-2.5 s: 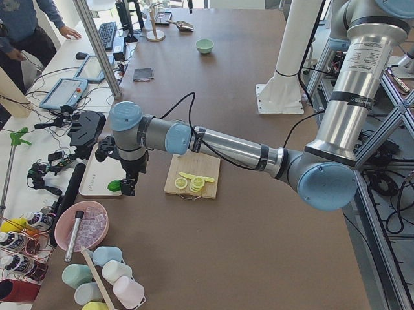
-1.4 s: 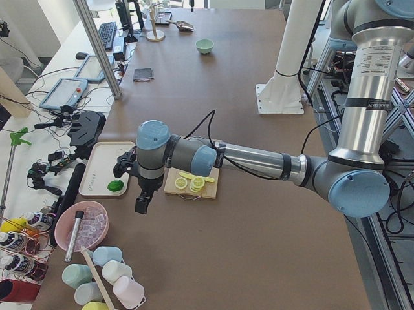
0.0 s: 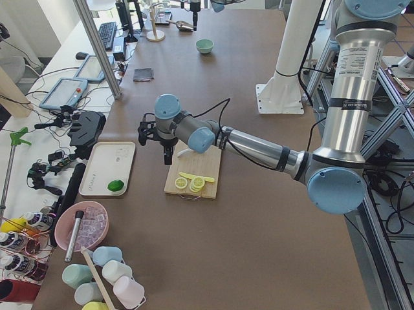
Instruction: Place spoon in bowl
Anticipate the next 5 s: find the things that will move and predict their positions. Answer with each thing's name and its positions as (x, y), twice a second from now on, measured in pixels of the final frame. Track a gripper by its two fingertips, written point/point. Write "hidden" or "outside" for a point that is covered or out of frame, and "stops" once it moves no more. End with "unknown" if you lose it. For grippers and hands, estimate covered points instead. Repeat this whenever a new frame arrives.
light green bowl: (204, 46) (204, 46) (204, 46) (205, 46) (205, 47) (205, 53) (205, 68) (205, 82) (205, 93) stops
left gripper: (166, 164)/(170, 165) (171, 159)/(175, 159) (176, 153)/(179, 154) (178, 153)/(182, 153) (180, 154)/(184, 154) (182, 154)/(186, 154) (184, 154)/(187, 154) (186, 154)/(189, 153) stops
right gripper: (195, 31)/(195, 30) (199, 36)/(199, 34) (204, 41)/(204, 39) (205, 42)/(205, 41) (205, 43)/(205, 41) (205, 48)/(205, 47) (206, 63)/(206, 61) (208, 77)/(208, 76) (209, 88)/(209, 86) (209, 89)/(210, 88) (210, 90)/(211, 89)

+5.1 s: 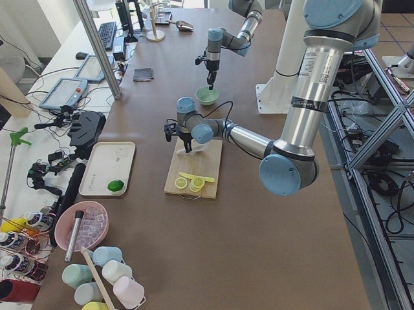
white spoon: (191, 149) (190, 125) (194, 100) (200, 97) (204, 98) stops
left gripper: (187, 152)/(190, 152) (186, 128)/(190, 128) (190, 103)/(193, 102) (197, 99)/(201, 99) (204, 99)/(208, 99) (188, 121)/(192, 121) (169, 145)/(173, 146) (155, 175)/(161, 176) (150, 192)/(158, 194) (153, 202)/(160, 203) (155, 209)/(162, 210)
right gripper: (210, 90)/(211, 89) (203, 75)/(205, 74) (198, 57)/(199, 56) (198, 53)/(198, 51) (197, 51)/(197, 49) (196, 41)/(196, 39) (193, 29)/(193, 28) (194, 19)/(194, 18) (194, 13)/(194, 12) (193, 10)/(193, 9) (193, 8)/(193, 6)

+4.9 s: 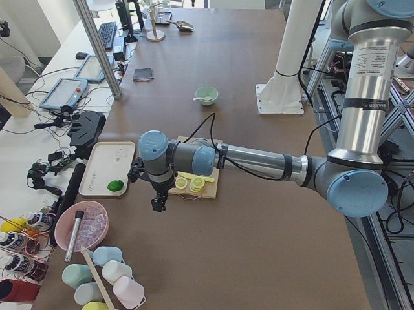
left gripper: (155, 210)/(162, 211) (157, 204)/(163, 205) (158, 198)/(164, 199) (158, 197)/(165, 199) (158, 201)/(165, 203) (159, 205)/(166, 207) (162, 209)/(168, 210) (165, 213)/(171, 214) (167, 216)/(173, 217) stops
right gripper: (193, 8)/(193, 6) (195, 8)/(195, 6) (198, 8)/(198, 6) (200, 7)/(200, 6) stops

